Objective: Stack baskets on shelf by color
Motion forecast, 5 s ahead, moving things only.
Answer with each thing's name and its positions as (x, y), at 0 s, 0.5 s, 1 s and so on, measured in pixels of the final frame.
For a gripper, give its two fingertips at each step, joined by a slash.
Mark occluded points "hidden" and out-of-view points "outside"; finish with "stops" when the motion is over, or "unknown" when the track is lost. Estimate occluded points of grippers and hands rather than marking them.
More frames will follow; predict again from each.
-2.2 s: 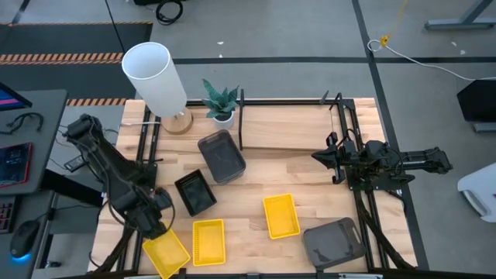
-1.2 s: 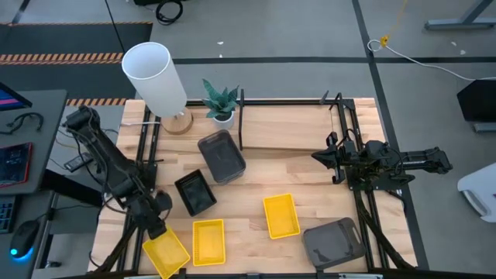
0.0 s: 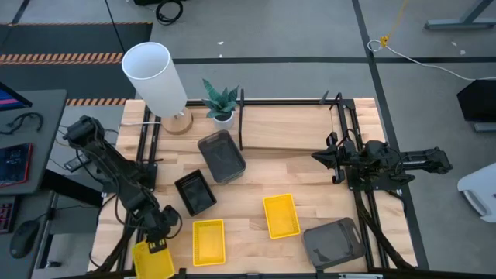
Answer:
yellow basket: (153, 261) (177, 259) (198, 249) (206, 245) (208, 243) stops
yellow basket: (281, 215) (281, 215) (281, 215) (281, 215) (281, 215) (281, 215) (281, 215) (281, 215) (279, 215) (251, 222) (228, 232)
robot's left gripper: (158, 242)/(158, 242) (183, 239)/(183, 239) (207, 221)/(207, 221) (209, 222)/(209, 222) (218, 218)/(218, 227) (254, 214)/(255, 220) (277, 196)/(279, 205) (279, 191)/(281, 203) (270, 197)/(271, 200) (258, 197)/(258, 197) (221, 218)/(221, 218)

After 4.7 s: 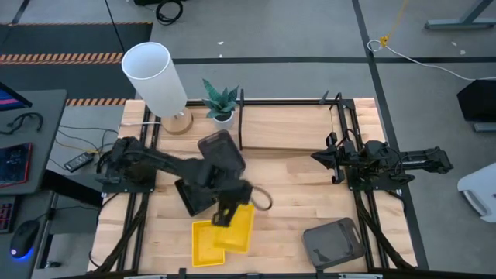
yellow basket: (208, 242) (208, 242) (208, 242) (208, 242) (208, 242) (208, 242) (220, 222) (240, 188) (260, 155) (264, 140) (264, 131)
yellow basket: (208, 242) (208, 242) (208, 242) (208, 242) (208, 242) (208, 242) (220, 222) (240, 189) (260, 155) (264, 141) (264, 131)
yellow basket: (234, 228) (223, 235) (213, 243) (208, 245) (208, 244) (208, 244) (220, 223) (240, 188) (260, 153) (264, 139) (264, 130)
robot's left gripper: (236, 204)/(236, 205) (214, 221)/(214, 221) (206, 224)/(206, 224) (206, 221)/(207, 227) (215, 214)/(216, 225) (216, 220)/(215, 229) (220, 224)/(220, 225) (244, 207)/(244, 207) (262, 139)/(263, 140) (276, 112)/(276, 112) (272, 107)/(272, 107)

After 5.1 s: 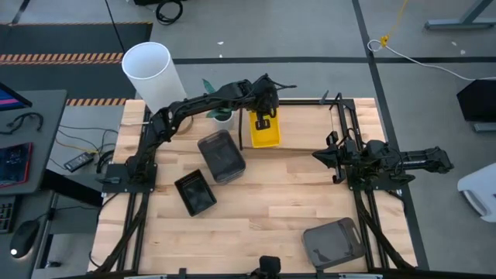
robot's left gripper: (270, 108)/(270, 109) (264, 109)/(264, 111) (265, 108)/(265, 111) (265, 99)/(266, 109) (267, 132)/(266, 138) (247, 158)/(246, 163) (243, 184)/(241, 189) (233, 200)/(232, 202) (215, 203)/(215, 207) (204, 199)/(208, 213) (201, 203)/(205, 212)

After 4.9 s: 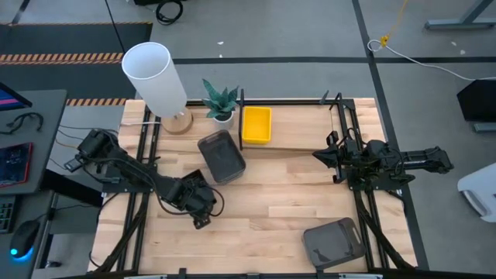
black basket: (195, 192) (195, 190) (208, 212) (247, 177) (267, 156) (281, 138) (295, 120) (286, 122) stops
robot's left gripper: (202, 202)/(206, 213) (202, 210)/(202, 210) (210, 231)/(210, 231) (247, 200)/(247, 200) (278, 154)/(278, 155) (294, 133)/(294, 134) (298, 135)/(299, 136) (287, 138)/(287, 138) (282, 139)/(282, 141) (289, 134)/(290, 142) (278, 171)/(279, 177)

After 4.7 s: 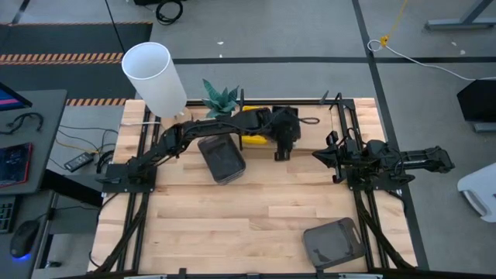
robot's left gripper: (294, 137)/(294, 145) (274, 195)/(273, 201) (301, 235)/(299, 243) (329, 230)/(329, 239) (307, 245)/(304, 252) (307, 245)/(303, 253) (318, 246)/(314, 253) (320, 231)/(318, 238) (316, 230)/(313, 237) (293, 216)/(292, 221) (265, 192)/(265, 193)
robot's right gripper: (312, 154)/(312, 153) (312, 154)/(312, 153) (312, 154)/(312, 153) (312, 154)/(312, 153) (312, 154)/(312, 153) (312, 154)/(312, 153) (312, 154)/(312, 153) (312, 154)/(312, 153) (312, 154)/(312, 153) (312, 154)/(312, 153) (316, 171)/(315, 170)

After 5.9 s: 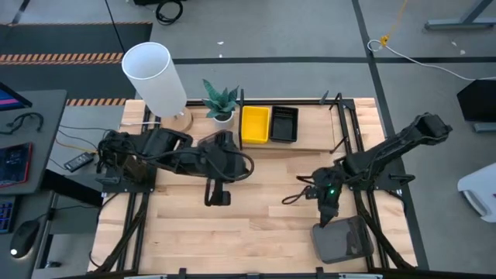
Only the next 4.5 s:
gray basket: (342, 239) (342, 239) (336, 235) (331, 230) (310, 203) (303, 192) stops
robot's left gripper: (248, 171)/(248, 172) (246, 171)/(246, 172) (246, 172)/(246, 172) (246, 171)/(246, 172) (246, 173)/(246, 173) (240, 185)/(240, 185) (247, 190)/(247, 191) (240, 186)/(240, 187) (228, 156)/(230, 161) (236, 187)/(237, 190)
robot's right gripper: (322, 228)/(322, 228) (318, 230)/(318, 230) (318, 234)/(319, 233) (312, 220)/(312, 220) (291, 179)/(291, 179) (287, 170)/(288, 170) (277, 179)/(277, 178) (309, 188)/(309, 188) (316, 189)/(316, 189) (319, 194)/(319, 193)

